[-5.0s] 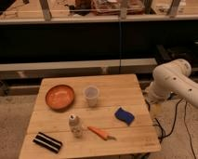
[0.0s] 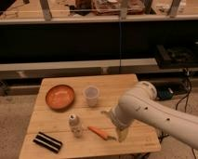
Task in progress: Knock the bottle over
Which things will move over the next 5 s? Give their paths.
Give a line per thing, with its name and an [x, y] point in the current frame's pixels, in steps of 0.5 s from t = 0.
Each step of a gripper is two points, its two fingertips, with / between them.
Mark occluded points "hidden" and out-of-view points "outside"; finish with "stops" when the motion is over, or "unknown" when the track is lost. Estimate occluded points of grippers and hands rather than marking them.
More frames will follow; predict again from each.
robot's right gripper: [120, 137]/[104, 113] [111, 140]/[94, 118] [104, 139]/[86, 119] [100, 134]/[82, 115] [97, 129]/[79, 112] [94, 127]/[77, 110] [93, 124]/[76, 108] [92, 125]/[76, 109] [92, 126]/[76, 110] stops

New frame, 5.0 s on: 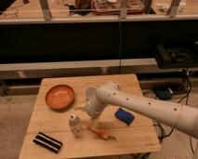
robot's right gripper: [91, 127]/[76, 111] [91, 127]/[76, 110] [91, 127]/[76, 111] [91, 128]/[76, 111] [90, 128]/[76, 111] [90, 129]/[76, 112] [89, 130]/[75, 113] [88, 131]/[74, 114] stops

